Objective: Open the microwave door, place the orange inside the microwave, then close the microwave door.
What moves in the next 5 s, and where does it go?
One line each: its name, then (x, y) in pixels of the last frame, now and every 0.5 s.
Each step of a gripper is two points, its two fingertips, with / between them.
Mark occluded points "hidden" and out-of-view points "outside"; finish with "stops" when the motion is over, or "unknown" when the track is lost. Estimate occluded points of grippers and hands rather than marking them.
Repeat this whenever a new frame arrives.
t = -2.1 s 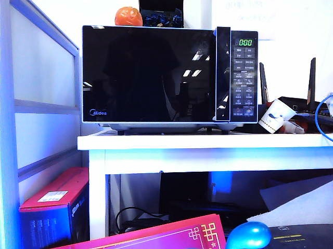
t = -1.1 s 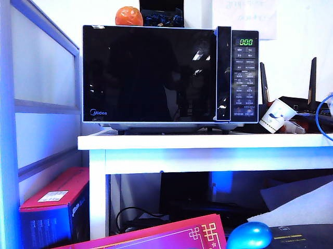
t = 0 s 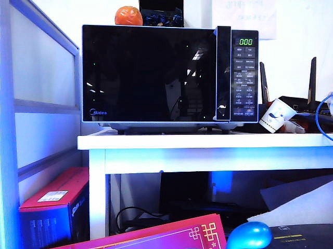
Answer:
robot's left gripper: outside outside outside outside (108, 6)/(132, 2) (116, 2)/outside (120, 16)/(144, 13) (122, 17)/(145, 13) (122, 16)/(145, 13) (119, 5)/outside (121, 16)/(144, 11)
robot's right gripper: outside outside (228, 22)/(254, 28) (223, 6)/(248, 12) (222, 4)/(247, 10) (222, 4)/(247, 10) (222, 3)/(247, 10) (221, 4)/(247, 11) (221, 7)/(247, 14) stops

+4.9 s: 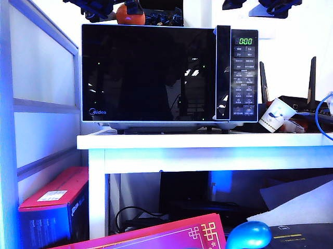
robot's left gripper: (121, 16)/(144, 11) (123, 16)/(142, 12) (123, 15)/(142, 11) outside outside outside outside outside outside stops
robot's right gripper: (221, 7)/(247, 14) (221, 7)/(247, 14) (221, 7)/(247, 14) (222, 14)/(246, 21) (214, 42)/(239, 46) (212, 60)/(239, 61) (206, 60)/(232, 60) (215, 60)/(240, 60) (216, 60)/(229, 60) (211, 60)/(225, 60) (214, 59)/(228, 58)

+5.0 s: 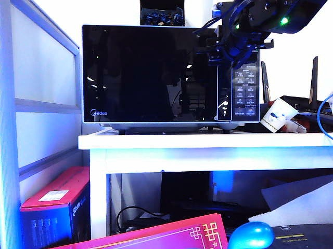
robot's right gripper: (213, 59)/(228, 59) (213, 59)/(227, 58) (213, 57)/(228, 56) (202, 35)/(231, 34) (199, 35)/(228, 35) (203, 32)/(233, 31) (212, 32)/(241, 31) (228, 15)/(253, 14) (243, 29)/(265, 27) (230, 34)/(250, 34) (233, 14)/(254, 15)

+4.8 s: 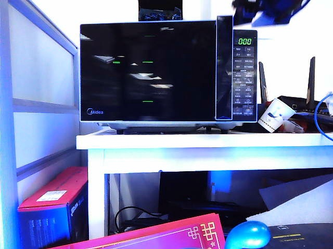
robot's right gripper: (229, 23)/(249, 24) (244, 14)/(267, 14) (241, 27)/(263, 25) (241, 29)/(261, 28) (236, 35)/(255, 35) (231, 35)/(249, 36) (233, 27)/(252, 27) (233, 26)/(251, 26) (227, 25)/(244, 26) (227, 18)/(243, 20) (223, 15)/(238, 19)

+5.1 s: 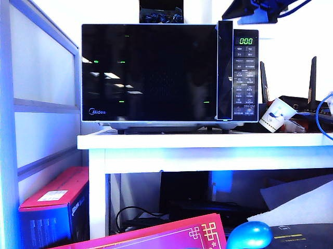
orange: hidden hidden hidden hidden hidden hidden hidden (134, 0) (137, 3) (140, 10) (142, 10)
black microwave door: (157, 73) (156, 72) (155, 71) (155, 70) (155, 69) (154, 68) (154, 66) (150, 65) (146, 64) (150, 66) (153, 66)
robot's left gripper: outside outside outside outside outside outside outside outside (131, 2)/outside (134, 15)/(151, 6) (137, 17)/(153, 8)
robot's right gripper: (221, 17)/(236, 22) (215, 26)/(228, 33) (214, 16)/(225, 25) (214, 7)/(224, 20) outside/(222, 16) outside/(221, 11) outside/(219, 6) outside outside outside outside

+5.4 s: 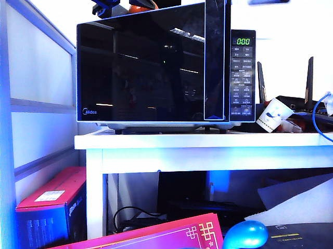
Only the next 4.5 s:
orange: (144, 10) (144, 10) (143, 10) hidden hidden hidden (155, 6) (158, 7) (160, 4) (159, 3)
black microwave door: (155, 66) (154, 66) (153, 64) (148, 63) (141, 62) (133, 61) (120, 61) stops
robot's left gripper: (137, 17)/(153, 8) (137, 17)/(154, 8) (137, 16)/(154, 7) outside outside outside (146, 2)/outside (151, 12)/outside (157, 4)/outside (157, 5)/outside
robot's right gripper: outside/(246, 3) (222, 24)/(237, 32) (214, 14)/(226, 25) (202, 8)/(212, 23) outside/(190, 10) outside/(177, 1) outside outside outside outside

